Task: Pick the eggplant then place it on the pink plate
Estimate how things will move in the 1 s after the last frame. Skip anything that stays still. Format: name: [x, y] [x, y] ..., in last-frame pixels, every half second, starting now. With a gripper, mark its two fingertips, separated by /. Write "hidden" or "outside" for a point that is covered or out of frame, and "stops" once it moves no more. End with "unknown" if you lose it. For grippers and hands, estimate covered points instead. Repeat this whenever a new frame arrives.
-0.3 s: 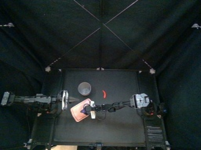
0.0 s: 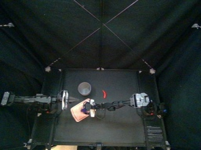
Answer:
purple eggplant: [84, 111] [80, 112] [78, 113]
right gripper: [83, 113]/[84, 106] [89, 107]/[90, 100] [106, 104]/[106, 96]

